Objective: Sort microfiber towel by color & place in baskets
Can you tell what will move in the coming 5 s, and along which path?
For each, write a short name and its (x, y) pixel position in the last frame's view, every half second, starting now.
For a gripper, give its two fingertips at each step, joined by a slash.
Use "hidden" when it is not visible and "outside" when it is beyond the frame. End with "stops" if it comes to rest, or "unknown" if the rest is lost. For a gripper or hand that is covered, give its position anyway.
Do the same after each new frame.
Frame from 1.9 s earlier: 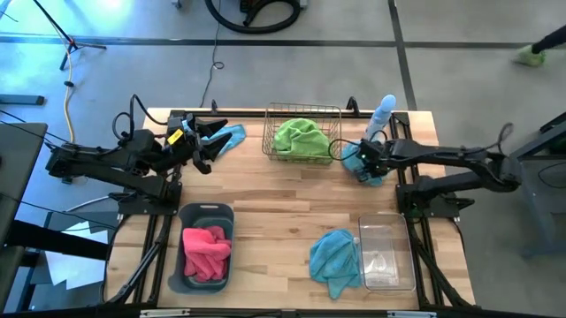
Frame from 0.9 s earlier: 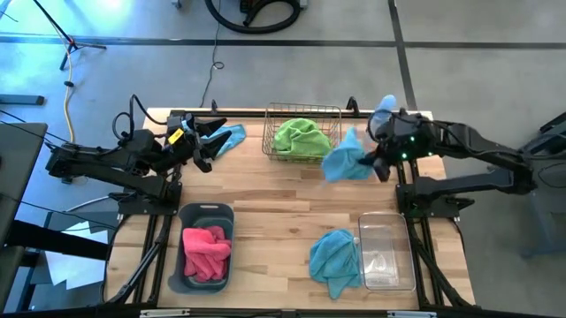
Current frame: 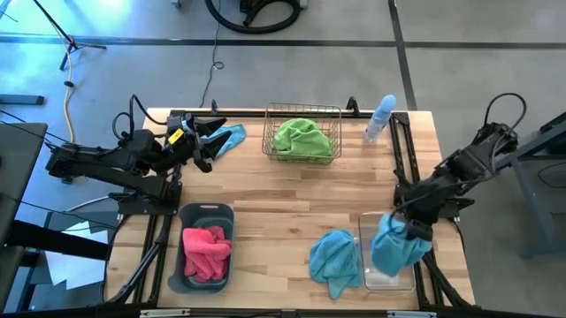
blue microfiber towel: (397, 246) (380, 241) (374, 246) (378, 253) stops
robot's right gripper: (409, 238)/(409, 238) (396, 236)/(396, 236) (385, 238)/(385, 238) (394, 251)/(394, 251) (385, 251)/(385, 250) (388, 255)/(388, 246) (400, 255)/(397, 237) (355, 200)/(362, 184) (347, 153)/(355, 139) (339, 144)/(346, 129) (340, 147)/(346, 133)

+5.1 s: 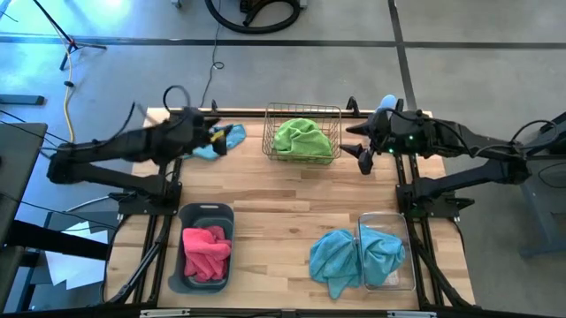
blue microfiber towel: (207, 142) (207, 142) (207, 142) (207, 142) (206, 143) (204, 148) (210, 148) (229, 141) (252, 137) (264, 166) (295, 196)
robot's left gripper: (222, 119)/(233, 126) (196, 135)/(209, 139) (196, 138)/(208, 143) (197, 140)/(209, 144) (197, 145)/(209, 150) (199, 155)/(200, 156) (204, 152)/(205, 152) (209, 128)/(209, 128) (231, 120)/(231, 120) (242, 159)/(242, 159) (269, 182)/(269, 182)

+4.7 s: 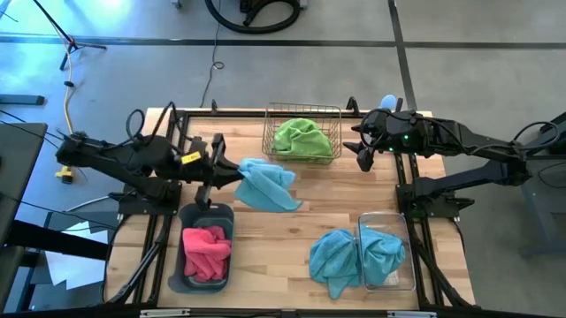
blue microfiber towel: (266, 185) (314, 203) (363, 221) (384, 237) (379, 246) stops
robot's left gripper: (249, 172)/(249, 172) (295, 192)/(295, 192) (354, 214)/(354, 214) (378, 227)/(378, 227) (375, 245)/(375, 245) (376, 241)/(376, 242) (372, 238)/(370, 249) (371, 224)/(369, 238) (348, 206)/(346, 217) (332, 189)/(332, 189) (306, 169)/(306, 169)
robot's right gripper: (344, 143)/(351, 129) (352, 137)/(361, 124) (355, 136)/(363, 123) (357, 139)/(365, 126) (356, 131)/(367, 122) (350, 135)/(360, 126) (350, 141)/(359, 131) (370, 158)/(378, 150) (376, 176)/(383, 167) (378, 193)/(383, 181) (377, 197)/(381, 184)

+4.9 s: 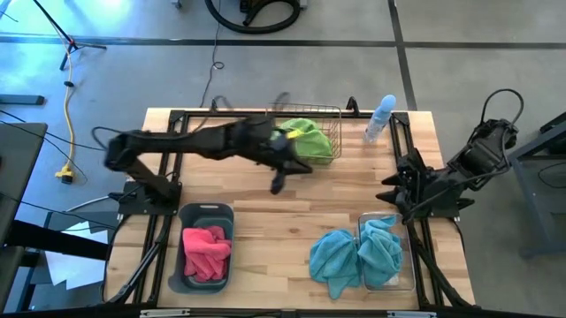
robot's left gripper: (314, 172)/(314, 172) (278, 154)/(278, 154) (276, 152)/(276, 152) (276, 153)/(276, 153) (276, 152)/(276, 152) (276, 151)/(276, 151) (276, 150)/(276, 150) (276, 150)/(276, 150) (276, 150)/(276, 150) (273, 153)/(273, 153) (264, 154)/(264, 154)
robot's right gripper: (377, 196)/(382, 184) (366, 210)/(370, 199) (363, 232)/(363, 232) (365, 242)/(365, 242) (375, 245)/(375, 245) (385, 249)/(385, 249) (375, 251)/(375, 251) (375, 252)/(375, 252) (379, 252)/(379, 252) (333, 225)/(334, 221) (327, 233)/(326, 216)

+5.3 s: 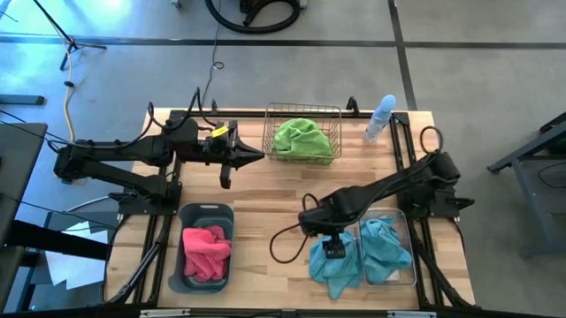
blue microfiber towel: (335, 261) (335, 261) (335, 261) (333, 262) (324, 254) (322, 230) (360, 224) (387, 229) (389, 235) (386, 240) (383, 241)
robot's left gripper: (264, 156)/(264, 156) (264, 156)/(264, 156) (264, 156)/(264, 156) (264, 155)/(264, 155) (264, 155)/(264, 155) (264, 148)/(264, 148) (263, 136)/(263, 136) stops
robot's right gripper: (327, 247)/(325, 229) (339, 250)/(336, 233) (338, 252)/(335, 236) (336, 249)/(335, 244) (329, 242)/(329, 241) (332, 227)/(332, 227) (374, 218)/(374, 218) (412, 223)/(412, 223) (410, 230)/(410, 230) (399, 244)/(399, 244) (413, 242)/(413, 242)

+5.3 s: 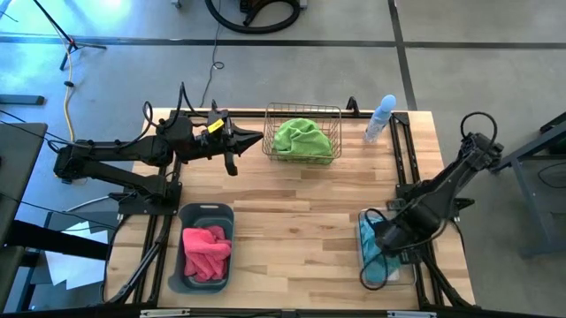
robot's left gripper: (263, 135)/(263, 135) (263, 135)/(263, 135) (263, 135)/(263, 135) (263, 135)/(263, 135) (263, 133)/(263, 133) (263, 133)/(263, 133) (263, 134)/(263, 134) (263, 134)/(263, 134) (263, 134)/(263, 134) (260, 132)/(260, 132) (237, 134)/(237, 134)
robot's right gripper: (398, 238)/(398, 238) (380, 245)/(380, 245) (379, 247)/(379, 247) (379, 249)/(378, 244) (386, 255)/(384, 238) (395, 255)/(392, 236) (394, 247)/(394, 246) (388, 250)/(388, 250) (397, 249)/(397, 249) (382, 233)/(382, 233) (308, 186)/(308, 186)

